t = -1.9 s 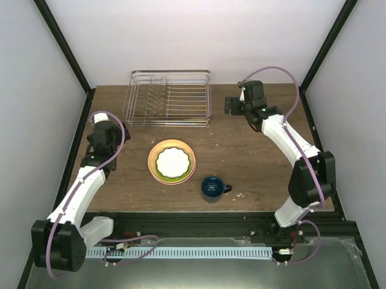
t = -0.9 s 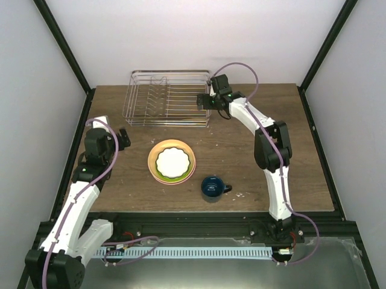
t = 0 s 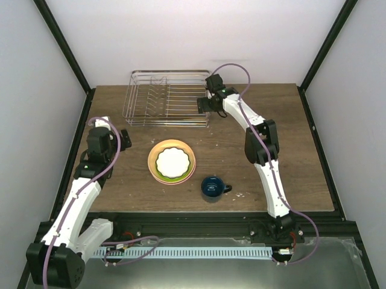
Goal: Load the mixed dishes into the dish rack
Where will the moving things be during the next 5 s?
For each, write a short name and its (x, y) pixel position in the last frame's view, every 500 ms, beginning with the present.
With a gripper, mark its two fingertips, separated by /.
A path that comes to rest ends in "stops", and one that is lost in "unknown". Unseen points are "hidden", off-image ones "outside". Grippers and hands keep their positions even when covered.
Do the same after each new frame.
wire dish rack: (168, 99) (173, 102) (187, 107) (207, 113) (226, 118) (234, 121) (238, 123) stops
robot's left gripper: (101, 134)/(124, 130) (103, 135)/(127, 130) (104, 130)/(128, 126) (104, 127)/(127, 123) (103, 121)/(127, 118) (106, 119)/(130, 116) (111, 120)/(134, 118) (122, 125)/(145, 124) (138, 149)/(160, 150) (131, 140)/(155, 138) (132, 141)/(153, 140)
robot's right gripper: (200, 109)/(218, 107) (210, 117)/(230, 113) (234, 122)/(254, 120) (250, 132)/(272, 132) (269, 137)/(291, 140) (281, 140)/(305, 143) (288, 137)/(313, 141) (265, 120)/(289, 121) (243, 119)/(265, 118) stops

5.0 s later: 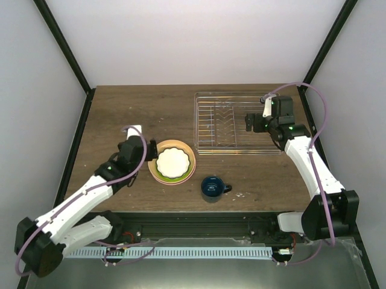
white scalloped bowl: (173, 163) (173, 163) (173, 163) (174, 163) (171, 163) (164, 159) (166, 148) (170, 144) stops
robot's left gripper: (132, 141)/(154, 140) (143, 155)/(162, 155) (151, 163)/(167, 163) (158, 164)/(161, 164) (156, 161)/(158, 161) (143, 154)/(144, 154) (149, 143)/(150, 143) (154, 139)/(155, 139) (155, 142)/(156, 142) stops
robot's right gripper: (245, 118)/(268, 118) (245, 122)/(267, 121) (244, 123)/(266, 122) (244, 123)/(266, 122) (243, 123)/(265, 122) (225, 124)/(241, 121) (206, 134)/(212, 129) (188, 144)/(193, 141) (180, 147)/(183, 143) stops

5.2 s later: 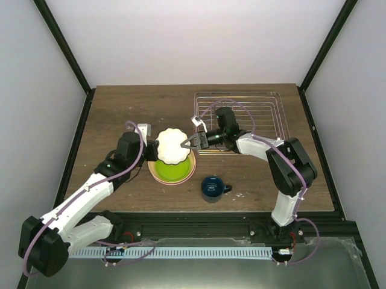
white scalloped bowl: (173, 146) (173, 146) (196, 126) (228, 105) (251, 105) (260, 112) (265, 114) (263, 117) (259, 121) stops
robot's left gripper: (157, 142)/(158, 142) (149, 142)/(166, 142) (129, 144)/(151, 141) (124, 147)/(147, 144) (123, 151)/(146, 148) (123, 150)/(146, 147) (123, 152)/(146, 149) (123, 152)/(146, 149) (124, 152)/(147, 150) (141, 160)/(163, 161) (178, 168)/(199, 177)
robot's right gripper: (181, 146)/(182, 146) (180, 146)/(182, 145) (192, 129)/(199, 126) (230, 110)/(241, 108) (257, 110)/(266, 108) (258, 115)/(266, 111) (264, 117)/(272, 113) (254, 119)/(270, 111) (242, 124)/(261, 115) (231, 111)/(254, 105) (234, 113)/(257, 113)

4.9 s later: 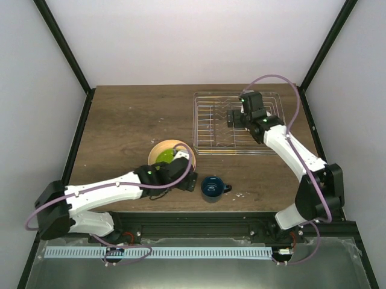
dark blue mug: (213, 188) (213, 188) (213, 188) (212, 193) (203, 187) (193, 173) (186, 159) (179, 148) (181, 149) (180, 149) (177, 146)
robot's left gripper: (174, 168)/(195, 176) (197, 173)/(218, 184) (192, 182)/(212, 192) (200, 189)/(206, 192) (192, 183)/(193, 184) (165, 158)/(167, 158) (165, 146)/(167, 146) (166, 143)/(168, 144) (169, 144)/(170, 144) (168, 144)/(170, 145) (163, 147)/(172, 149)
robot's right gripper: (231, 115)/(254, 113) (254, 115)/(277, 118) (255, 115)/(278, 118) (253, 116)/(276, 118) (247, 117)/(269, 119) (225, 126)/(237, 125) (205, 148)/(206, 147) (199, 156)/(198, 154) (194, 160)/(192, 159) (193, 159)/(192, 159) (189, 157)/(189, 157)

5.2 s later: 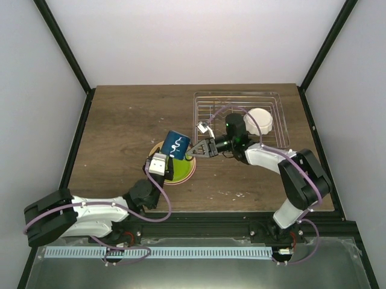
dark blue mug: (176, 145) (184, 133) (211, 122) (237, 119) (247, 123) (245, 128) (245, 131) (245, 133) stops
robot's left gripper: (160, 148)/(172, 151) (145, 149)/(167, 153) (129, 153)/(154, 154) (134, 154)/(159, 156) (134, 155)/(159, 157) (135, 155)/(160, 157) (136, 156)/(160, 158) (135, 157)/(159, 158) (129, 149)/(152, 147) (144, 150)/(166, 151) (148, 154)/(169, 155)
robot's right gripper: (187, 154)/(187, 154) (187, 145)/(187, 144) (215, 128)/(216, 128) (239, 130)/(241, 130) (247, 134)/(249, 134) (243, 135)/(248, 135) (241, 135)/(251, 135) (249, 127)/(263, 127) (243, 115)/(256, 115) (241, 116)/(253, 115) (240, 116)/(253, 115)

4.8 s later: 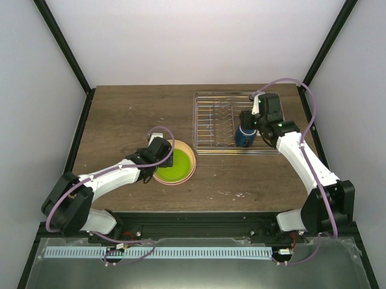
green plate: (173, 165) (173, 165) (173, 165) (175, 164) (176, 163) (172, 164) (168, 167) (168, 164) (170, 163) (172, 160) (174, 155)
robot's left gripper: (147, 152)/(168, 153) (148, 155)/(169, 156) (152, 157)/(172, 159) (159, 159)/(175, 161) (159, 163)/(161, 163) (157, 164)/(158, 164) (151, 164)/(152, 164) (151, 161)/(152, 161) (153, 158)/(154, 158) (154, 155)/(155, 155) (151, 154)/(157, 155)
robot's right gripper: (241, 116)/(253, 115) (240, 116)/(253, 116) (240, 116)/(252, 116) (239, 116)/(252, 116) (240, 116)/(252, 116) (239, 117)/(251, 116) (220, 121)/(230, 119) (194, 137)/(200, 134) (181, 145)/(185, 140) (176, 152)/(178, 149) (177, 152)/(177, 151)

